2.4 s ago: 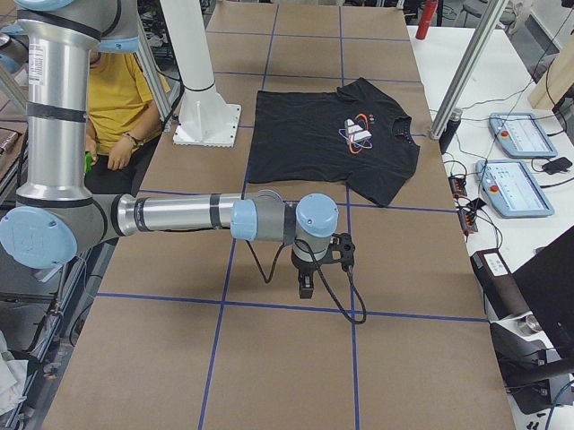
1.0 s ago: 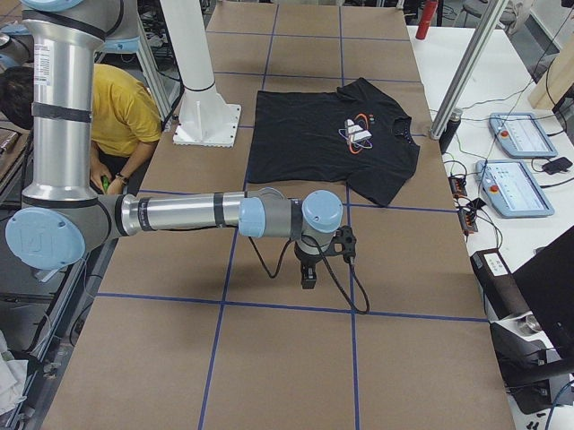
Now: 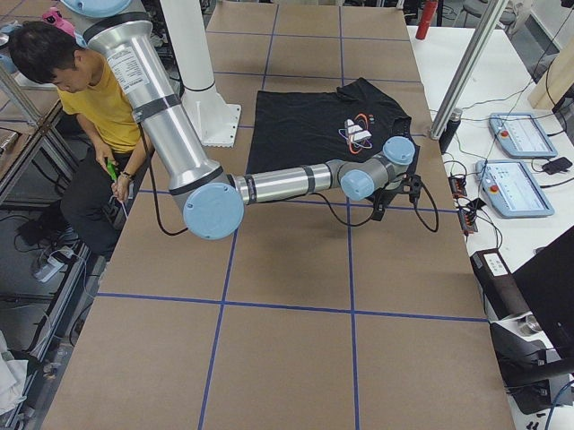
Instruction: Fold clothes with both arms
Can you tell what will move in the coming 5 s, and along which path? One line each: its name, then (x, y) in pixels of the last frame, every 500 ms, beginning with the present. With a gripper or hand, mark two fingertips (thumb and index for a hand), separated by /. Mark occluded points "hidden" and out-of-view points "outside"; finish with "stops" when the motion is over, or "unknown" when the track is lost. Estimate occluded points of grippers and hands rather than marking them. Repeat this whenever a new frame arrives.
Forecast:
pink plush toy: (59, 29) hidden hidden hidden hidden (62, 37) (65, 46) (77, 86) (84, 126) (83, 142) (87, 141)
hand on the left: (115, 163)/(109, 172) (114, 167)/(109, 176) (113, 169)/(108, 180) (112, 169)/(108, 181) (84, 97)/(79, 105) (54, 19)/(48, 23) (55, 23)/(48, 28) (65, 84)/(64, 93) (77, 133)/(77, 143) (82, 131)/(75, 136) (74, 130)/(69, 137)
hand on the right: (115, 187)/(117, 199) (116, 190)/(119, 202) (117, 189)/(119, 201) (115, 181)/(116, 194) (116, 179)/(117, 192) (114, 172)/(114, 184) (96, 144)/(93, 152) (88, 122)/(84, 131) (85, 120)/(79, 132) (83, 133)/(73, 148) (89, 134)/(79, 144)
robot's right gripper: (375, 198)/(372, 219) (389, 188)/(387, 208) (391, 191)/(387, 209) (387, 193)/(384, 210) (387, 195)/(384, 210) (386, 199)/(384, 209) (385, 202)/(385, 202) (386, 175)/(386, 176) (386, 153)/(386, 153) (379, 149)/(379, 149) (377, 147)/(377, 148)

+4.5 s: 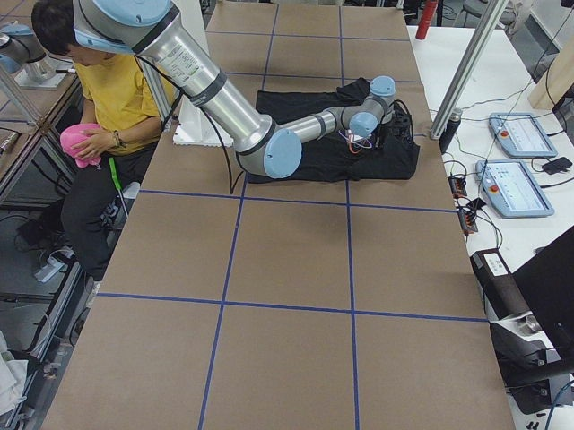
pink plush toy: (82, 142) (87, 141) (90, 140) stops
hand on the left: (82, 131)/(75, 136) (75, 130)/(69, 137) (71, 129)/(67, 138) (74, 130)/(72, 140) stops
hand on the right: (82, 133)/(73, 148) (88, 134)/(79, 145) (93, 134)/(83, 142) (95, 134)/(85, 142) (97, 133)/(87, 142) (98, 133)/(88, 143) (99, 135)/(89, 143) stops
robot's left gripper: outside outside outside (337, 2)/(332, 7) (355, 33)/(351, 38) (360, 60)/(355, 65) (358, 73)/(355, 78) (363, 74)/(361, 79) (362, 76)/(360, 80) stops
robot's right gripper: (380, 149)/(380, 149) (377, 147)/(377, 148) (378, 146)/(378, 147) (378, 132)/(375, 143) (363, 119)/(357, 137) (341, 125)/(334, 144) (337, 129)/(330, 148) stops

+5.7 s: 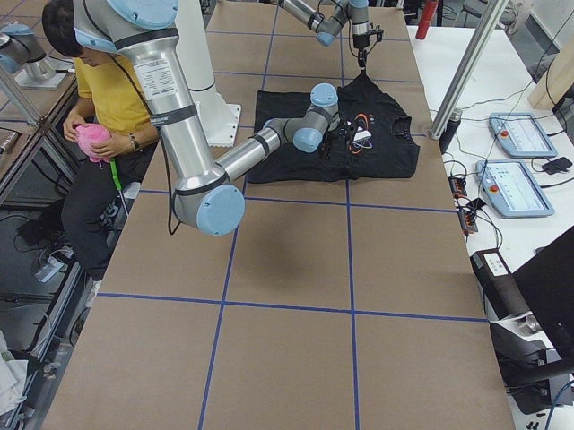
hand on the left: (77, 131)/(76, 142) (87, 127)/(82, 141) (93, 121)/(84, 135) (93, 113)/(82, 123) (99, 114)/(91, 124) stops
robot's left gripper: (362, 75)/(362, 75) (365, 88)/(365, 88) (369, 98)/(369, 98) (373, 100)/(373, 100) (373, 99)/(374, 100) (366, 90)/(368, 94) (344, 76)/(344, 78) (334, 64)/(333, 64) stops
robot's right gripper: (336, 142)/(327, 161) (335, 163)/(327, 183) (334, 171)/(327, 192) (334, 173)/(327, 193) (334, 172)/(327, 193) (333, 169)/(324, 189) (303, 163)/(289, 180) (279, 169)/(265, 184) (265, 170)/(252, 185) (258, 172)/(246, 186) (253, 172)/(242, 186)

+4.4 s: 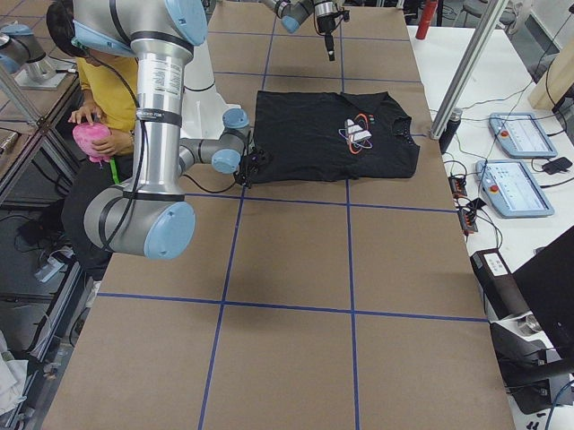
hand on the left: (100, 115)/(91, 125) (102, 115)/(92, 125) (102, 116)/(92, 125) (101, 115)/(91, 125) (99, 115)/(90, 124) (98, 115)/(89, 124) (99, 115)/(90, 124) (98, 115)/(89, 124) (84, 121)/(75, 133) (82, 123)/(73, 137) (88, 122)/(77, 138)
robot's left gripper: (332, 62)/(331, 62) (332, 62)/(332, 62) (332, 62)/(332, 62) (332, 62)/(331, 62) (314, 57)/(316, 57) (294, 66)/(298, 67) (275, 79)/(280, 83) (263, 85)/(266, 90) (258, 88)/(261, 93) stops
robot's right gripper: (258, 172)/(246, 186) (254, 172)/(242, 186) (251, 176)/(243, 185) (248, 180)/(247, 181) (239, 176)/(238, 176) (232, 171)/(232, 171) stops

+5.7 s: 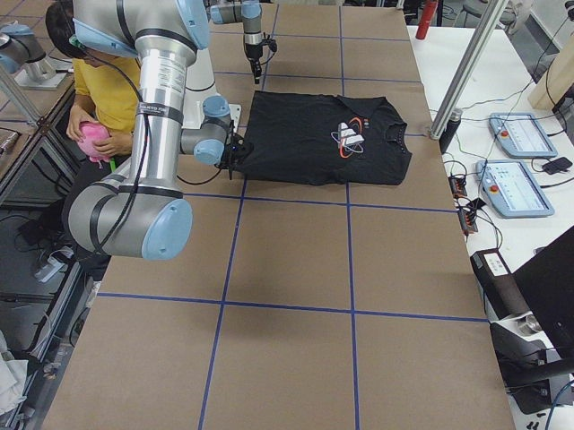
black T-shirt: (324, 139) (324, 139) (324, 139) (324, 139) (324, 139) (324, 139) (324, 139) (322, 137) (320, 134) (326, 134) (336, 135)
hand on the left: (95, 122)/(82, 139) (93, 122)/(84, 139) (91, 119)/(82, 133) (87, 114)/(78, 125) (82, 117)/(72, 129) (81, 118)/(71, 129) (86, 115)/(75, 125) (89, 115)/(78, 126) (92, 116)/(81, 127) stops
hand on the right: (102, 136)/(93, 144) (102, 136)/(93, 143) (102, 136)/(93, 142) (101, 136)/(93, 143) (97, 138)/(88, 146) (94, 140)/(81, 148) (98, 134)/(83, 143) stops
robot's left gripper: (257, 85)/(257, 85) (254, 86)/(256, 91) (254, 90)/(256, 94) (254, 91)/(256, 95) (254, 91)/(256, 95) (255, 92)/(256, 94) (256, 92)/(256, 92) (254, 78)/(254, 78) (256, 62)/(256, 62) (285, 61)/(285, 61) (315, 64)/(315, 64)
robot's right gripper: (232, 169)/(231, 169) (231, 169)/(231, 169) (231, 169)/(231, 170) (231, 170)/(231, 170) (231, 170)/(231, 170) (231, 170)/(231, 170) (231, 170)/(231, 170) (231, 167)/(230, 167) (237, 159)/(237, 159) (269, 150)/(269, 150) (317, 146)/(317, 146)

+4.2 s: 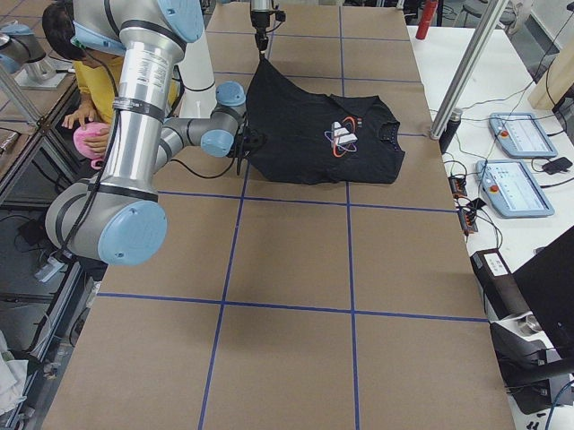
black T-shirt: (319, 133) (329, 135) (339, 136) (349, 137) (352, 137) stops
hand on the left: (93, 116)/(82, 127) (94, 117)/(84, 128) (96, 118)/(85, 130) (97, 119)/(87, 131) (90, 122)/(84, 134) (83, 126)/(81, 138) (79, 129)/(79, 141) (88, 128)/(85, 141) (98, 126)/(92, 141) (85, 129)/(78, 142) (70, 132)/(63, 143)
hand on the right: (99, 133)/(84, 141) (99, 133)/(85, 142) (99, 133)/(85, 142) (99, 133)/(85, 143) (100, 134)/(88, 143) (102, 135)/(90, 142) (103, 135)/(92, 142) (103, 136)/(92, 143) (103, 136)/(92, 145) (103, 137)/(92, 151) (102, 138)/(92, 158)
robot's left gripper: (264, 60)/(264, 60) (296, 62)/(296, 62) (325, 65)/(325, 65) (339, 67)/(339, 67) (355, 76)/(355, 76) (367, 83)/(367, 83) (370, 84)/(370, 84) (372, 81)/(375, 83) stops
robot's right gripper: (243, 156)/(243, 156) (285, 146)/(285, 146) (332, 149)/(332, 149) (357, 157)/(357, 157) (370, 165)/(370, 166) (378, 172)/(378, 172) (382, 176)/(382, 176) (387, 164)/(376, 175) (354, 164)/(339, 176) (324, 167)/(310, 178) (317, 170)/(304, 181)

